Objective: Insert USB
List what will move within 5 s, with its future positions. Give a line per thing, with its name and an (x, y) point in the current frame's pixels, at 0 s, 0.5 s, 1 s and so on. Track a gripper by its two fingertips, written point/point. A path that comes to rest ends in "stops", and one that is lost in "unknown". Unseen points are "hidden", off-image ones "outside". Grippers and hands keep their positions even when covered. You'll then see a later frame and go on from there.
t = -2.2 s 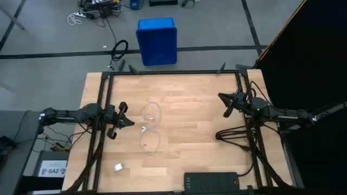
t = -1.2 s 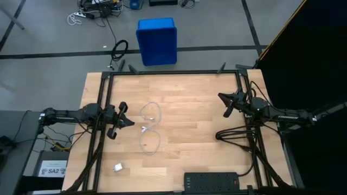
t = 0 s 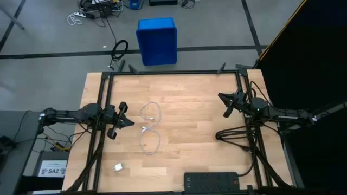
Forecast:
robot's left gripper: (134, 124)/(134, 124) (134, 124)/(134, 124) (134, 124)/(134, 124) (132, 122)/(132, 122) (129, 116)/(129, 116) (142, 129)/(142, 129) (131, 144)/(131, 144) (123, 151)/(123, 151) (122, 168)/(122, 169) (112, 161)/(113, 164) (119, 161)/(120, 168)

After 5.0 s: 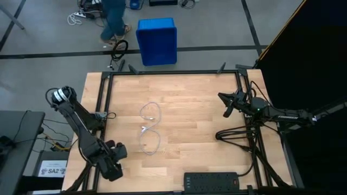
white USB charger: hidden hidden hidden hidden hidden (178, 118) hidden hidden hidden (185, 119) (185, 119)
robot's left gripper: (119, 161)/(120, 168) (116, 162)/(118, 173) (117, 161)/(119, 170) (117, 156)/(117, 161) (146, 139)/(146, 143) (173, 115)/(173, 120) (183, 119)/(183, 123) (186, 115)/(185, 122) (176, 104)/(175, 113) (171, 110)/(170, 118) (148, 111)/(149, 117)
robot's right gripper: (218, 94)/(219, 94) (218, 94)/(219, 94) (218, 94)/(218, 94) (218, 94)/(218, 94) (218, 94)/(218, 94) (218, 94)/(219, 94) (219, 94)/(219, 94) (218, 94)/(218, 94) (218, 96)/(218, 95) (216, 103)/(216, 103) (208, 105)/(208, 105)

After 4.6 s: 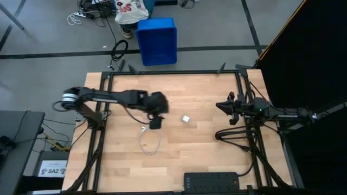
robot's left gripper: (165, 110)/(165, 118) (147, 111)/(148, 118) (148, 113)/(149, 119) (150, 115)/(150, 115) (161, 113)/(161, 113) (158, 120)/(158, 120) (161, 121)/(161, 121) (160, 120)/(160, 120) (157, 114)/(157, 115) (162, 118)/(162, 120) (170, 110)/(173, 119)
robot's right gripper: (216, 105)/(216, 105) (204, 105)/(204, 105) (189, 105)/(189, 105) (187, 111)/(187, 111) (173, 112)/(173, 112) (165, 118)/(165, 116) (165, 122)/(165, 119) (165, 117)/(165, 117) (161, 114)/(161, 114) (172, 111)/(172, 111) (170, 115)/(170, 115)

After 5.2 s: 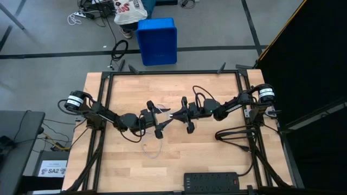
robot's left gripper: (170, 110)/(173, 118) (166, 111)/(167, 114) (168, 111)/(170, 117) (169, 110)/(170, 114) (175, 115)/(175, 115) (169, 115)/(170, 116) (165, 120)/(165, 120) (168, 121)/(168, 121) stops
robot's right gripper: (170, 116)/(170, 116) (170, 116)/(170, 116) (170, 116)/(170, 116) (170, 116)/(170, 116) (170, 116)/(170, 116) (171, 118)/(171, 115) (184, 114)/(185, 111) (186, 117)/(187, 111) (183, 122)/(184, 115) (183, 118)/(184, 112) (192, 115)/(193, 110)

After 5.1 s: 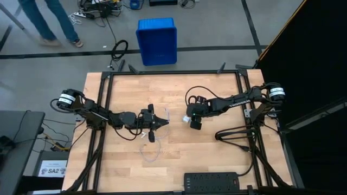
robot's right gripper: (191, 116)/(192, 111) (190, 115)/(191, 111) (190, 116)/(191, 112) (188, 124)/(189, 120) (185, 134)/(185, 129) (183, 128)/(182, 123) (184, 123)/(182, 117) (184, 126)/(181, 118) (184, 125)/(182, 118) stops

